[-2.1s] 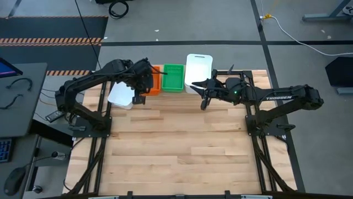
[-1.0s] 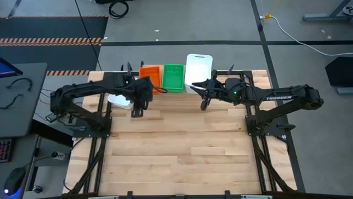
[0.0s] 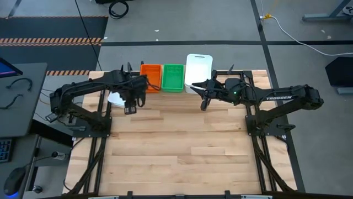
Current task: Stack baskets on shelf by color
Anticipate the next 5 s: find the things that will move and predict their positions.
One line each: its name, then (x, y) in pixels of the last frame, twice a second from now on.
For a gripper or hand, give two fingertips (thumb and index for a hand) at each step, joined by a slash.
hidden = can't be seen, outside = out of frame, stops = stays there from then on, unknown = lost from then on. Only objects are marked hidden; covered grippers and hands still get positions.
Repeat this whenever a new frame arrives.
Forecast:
white plastic basket: (123, 93) (123, 93) (123, 93) (123, 93) (123, 93) (120, 96) (123, 103) (128, 112) (145, 123) (172, 126) (183, 126)
robot's left gripper: (133, 98)/(134, 103) (122, 103)/(123, 109) (118, 104)/(119, 109) (123, 102)/(123, 108) (122, 104)/(122, 110) (126, 107)/(126, 108) (129, 113)/(129, 113) (135, 124)/(135, 124) (151, 138)/(151, 138) (180, 144)/(180, 144) (188, 138)/(188, 143)
robot's right gripper: (190, 87)/(191, 84) (190, 87)/(191, 84) (190, 83)/(191, 80) (190, 82)/(191, 79) (190, 84)/(191, 80) (190, 83)/(191, 80) (190, 83)/(191, 80) (190, 84)/(191, 81) (189, 99)/(189, 96) (203, 121)/(203, 118) (213, 128)/(213, 125)

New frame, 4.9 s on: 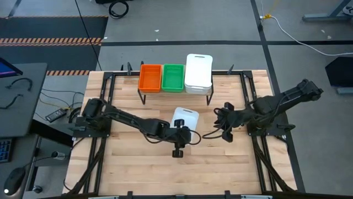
white plastic basket: (183, 126) (183, 126) (183, 126) (183, 126) (183, 126) (181, 125) (177, 129) (173, 131) (173, 117) (180, 91) (191, 68)
robot's left gripper: (188, 139)/(188, 143) (169, 124)/(169, 133) (155, 124)/(156, 132) (150, 133)/(150, 140) (149, 137)/(148, 144) stops
robot's right gripper: (214, 126)/(214, 124) (203, 134)/(203, 131) (186, 141)/(186, 134) (176, 144)/(178, 137) (177, 142)/(178, 136) (179, 142)/(179, 142) (178, 145)/(178, 145) (174, 149)/(174, 149) (174, 140)/(174, 140) (182, 115)/(182, 115) (190, 87)/(190, 87)

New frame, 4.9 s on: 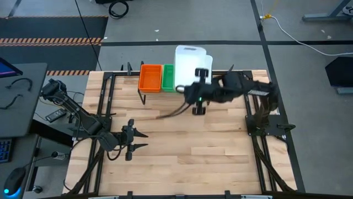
white plastic basket: (190, 70) (197, 63) (198, 65) (198, 67) (199, 70) stops
robot's right gripper: (188, 92)/(188, 92) (196, 79)/(196, 79) (196, 80)/(196, 80) (196, 80)/(196, 80) (197, 85)/(197, 84) (198, 85)/(198, 84) (199, 85)/(200, 80) (200, 108)/(200, 104) (204, 105)/(204, 100) (197, 101)/(198, 97) (203, 98)/(204, 93)

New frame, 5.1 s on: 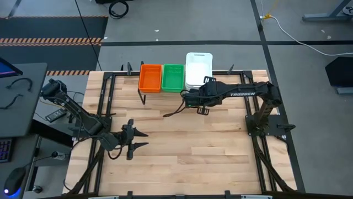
robot's left gripper: (148, 136)/(148, 143) (148, 136)/(148, 143) (150, 126)/(151, 133) (155, 115)/(155, 116) (143, 113)/(143, 113) (139, 116)/(139, 116) (140, 117)/(140, 117) (141, 117)/(141, 117) (138, 115)/(138, 115) stops
robot's right gripper: (203, 96)/(204, 92) (203, 101)/(204, 96) (191, 117)/(191, 112) (194, 111)/(194, 107) (205, 114)/(205, 114) (210, 114)/(210, 114) (212, 117)/(212, 117) (212, 115)/(212, 115) (216, 117)/(216, 116) (217, 113)/(217, 113) (218, 112)/(218, 112)

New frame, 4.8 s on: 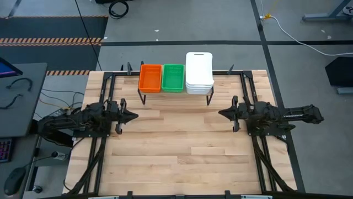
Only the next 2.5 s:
human hand: outside outside outside outside (0, 197)/(6, 187) (0, 188)/(9, 178)

